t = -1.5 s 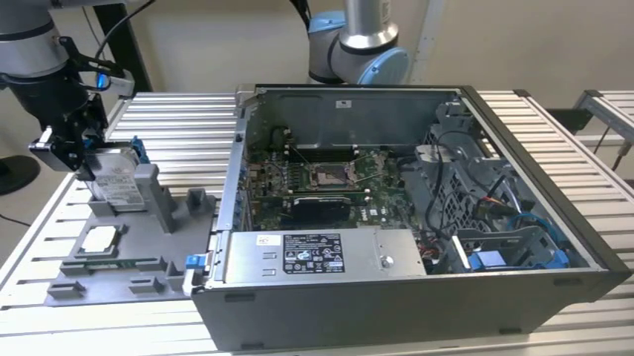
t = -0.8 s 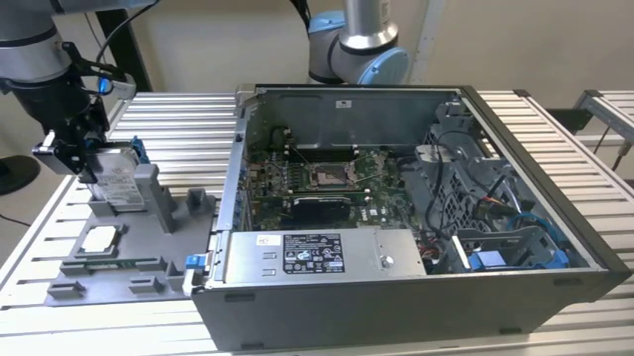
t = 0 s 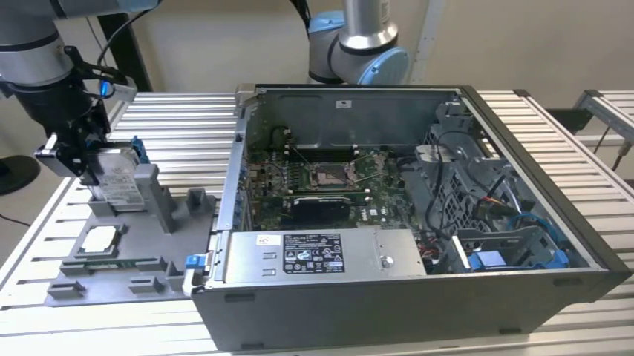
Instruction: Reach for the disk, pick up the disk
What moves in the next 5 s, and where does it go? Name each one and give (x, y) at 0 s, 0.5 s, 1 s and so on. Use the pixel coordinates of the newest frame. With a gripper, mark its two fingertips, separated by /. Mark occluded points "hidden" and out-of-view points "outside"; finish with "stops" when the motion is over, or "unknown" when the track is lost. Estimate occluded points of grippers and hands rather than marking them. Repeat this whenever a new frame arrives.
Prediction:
hard disk in blue caddy: (122, 178) (122, 178) (122, 178) (122, 178) (122, 177) (122, 177) (122, 176) (119, 171) (115, 162) (111, 153) (107, 144)
gripper: (109, 151)/(88, 189) (109, 151)/(88, 189) (109, 151)/(88, 189) (109, 151)/(88, 189) (103, 175)/(103, 175) (103, 175)/(103, 175) (103, 175)/(103, 175) (102, 174)/(102, 174) (96, 164)/(96, 164) (90, 154)/(90, 154) (83, 142)/(83, 142)

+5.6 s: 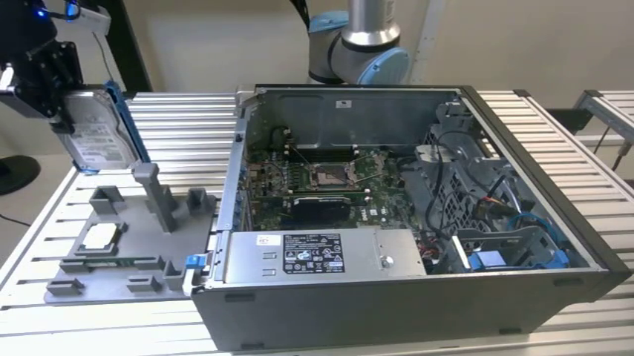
hard disk in blue caddy: (101, 130) (95, 114) (87, 99) (79, 85) (70, 67) (63, 51) (56, 38) (54, 36) (59, 36) (68, 36) (80, 36)
gripper: (74, 127)/(74, 127) (65, 112)/(65, 112) (56, 97)/(56, 97) (47, 82)/(47, 82) (37, 65)/(37, 65) (26, 48)/(26, 48) (17, 32)/(17, 32) (17, 32)/(17, 32) (21, 32)/(21, 32) (32, 32)/(32, 32) (45, 32)/(45, 32)

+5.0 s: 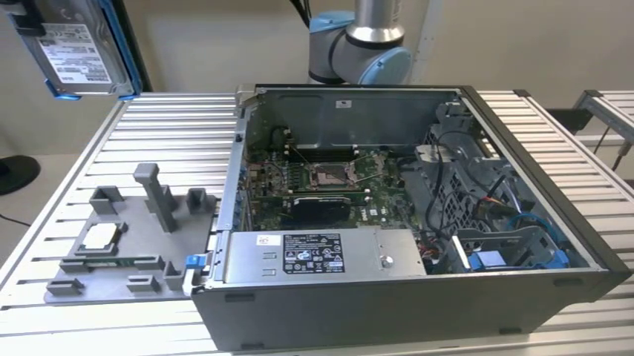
hard disk in blue caddy: (80, 36) (92, 36) (105, 36) (117, 36) (130, 36) (143, 36) (156, 36) (169, 37) (184, 38) (198, 40) (214, 44)
gripper: (45, 32)/(45, 32) (60, 32)/(60, 32) (73, 32)/(73, 32) (86, 31)/(86, 31) (99, 31)/(99, 31) (114, 31)/(114, 31) (127, 31)/(127, 31) (141, 31)/(141, 31) (155, 31)/(155, 31) (170, 34)/(170, 34) (187, 39)/(187, 39)

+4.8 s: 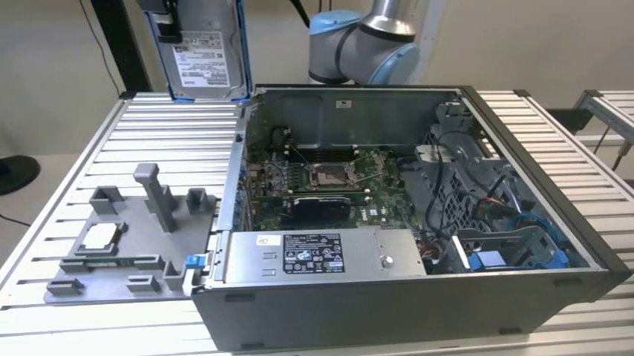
hard disk in blue caddy: (207, 43) (223, 47) (241, 52) (259, 57) (275, 60) (292, 63) (309, 65) (325, 67) (339, 69) (350, 71) (361, 73)
gripper: (180, 37)/(180, 37) (198, 41)/(198, 41) (217, 46)/(217, 46) (237, 51)/(237, 51) (255, 55)/(255, 55) (273, 58)/(273, 58) (291, 60)/(291, 60) (308, 62)/(308, 62) (323, 64)/(323, 64) (333, 66)/(333, 66) (344, 68)/(344, 68)

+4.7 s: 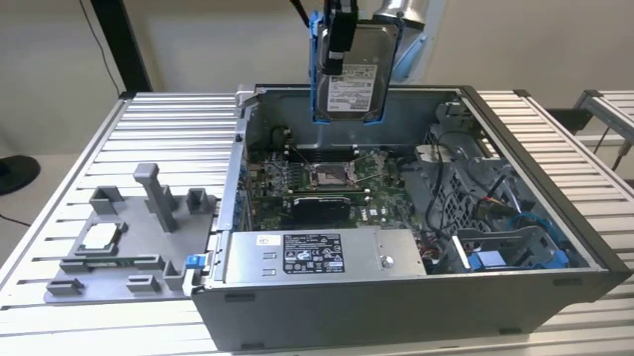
hard disk in blue caddy: (355, 72) (365, 74) (375, 75) (385, 77) (395, 78) (406, 80) (417, 79) (427, 76) (434, 69) (442, 64) (451, 62)
gripper: (338, 67)/(338, 67) (349, 68)/(349, 68) (360, 70)/(360, 70) (369, 72)/(369, 72) (379, 73)/(379, 73) (390, 74)/(390, 74) (402, 74)/(402, 74) (411, 72)/(411, 72) (417, 62)/(417, 62) (424, 58)/(424, 58) (434, 55)/(434, 55)

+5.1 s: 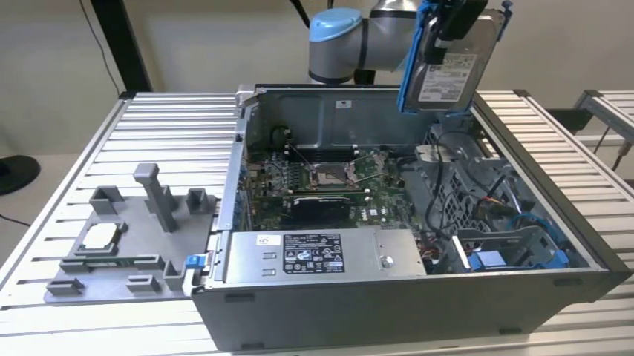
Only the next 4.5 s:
hard disk in blue caddy: (453, 61) (455, 62) (458, 63) (460, 63) (462, 64) (464, 66) (467, 69) (471, 72) (475, 76) (477, 77)
gripper: (436, 55)/(436, 55) (443, 56)/(443, 56) (444, 57)/(444, 57) (444, 57)/(444, 57) (445, 58)/(445, 58) (448, 60)/(448, 60) (451, 63)/(451, 63) (455, 66)/(455, 66) (459, 69)/(459, 69) (461, 72)/(461, 72)

